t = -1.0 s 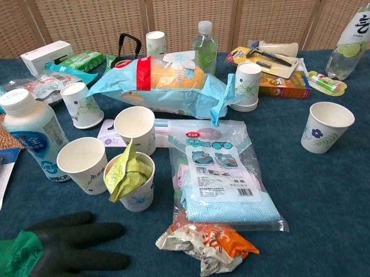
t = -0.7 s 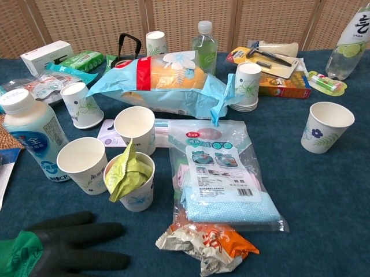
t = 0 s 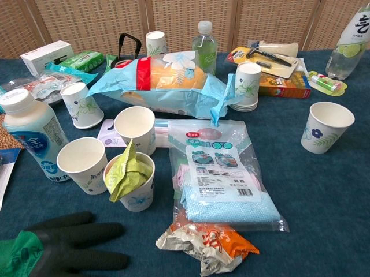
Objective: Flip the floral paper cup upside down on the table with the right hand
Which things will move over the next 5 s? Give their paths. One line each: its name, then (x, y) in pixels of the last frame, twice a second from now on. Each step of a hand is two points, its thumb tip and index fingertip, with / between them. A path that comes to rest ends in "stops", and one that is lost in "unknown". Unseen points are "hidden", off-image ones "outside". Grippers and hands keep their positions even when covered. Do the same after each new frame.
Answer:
floral paper cup: (325, 127) (325, 127) (325, 127) (325, 127) (323, 127) (313, 125) (308, 134) (316, 135) (311, 129) stops
right robot hand: outside (343, 137)/(316, 81) (328, 137)/(303, 89) (324, 134)/(300, 98) (319, 128)/(300, 102) (313, 117)/(296, 95) (316, 124)/(301, 97) (332, 125)/(311, 86) (327, 137)/(295, 89) (302, 144)/(267, 102) (310, 150)/(276, 115)

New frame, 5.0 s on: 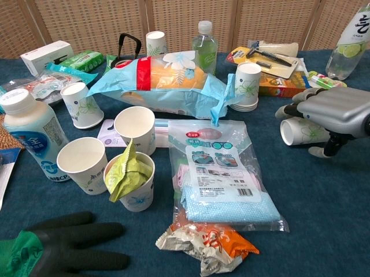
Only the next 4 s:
floral paper cup: (310, 128) (315, 131) (319, 134) (316, 133) (297, 118) (294, 120) (297, 133) (297, 138) (297, 138)
right robot hand: (310, 150)/(276, 115) (311, 150)/(281, 119) (308, 146)/(288, 124) (302, 138)/(287, 117) (287, 114)/(275, 96) (286, 113)/(274, 94) (308, 118)/(291, 89) (341, 99)/(323, 58) outside

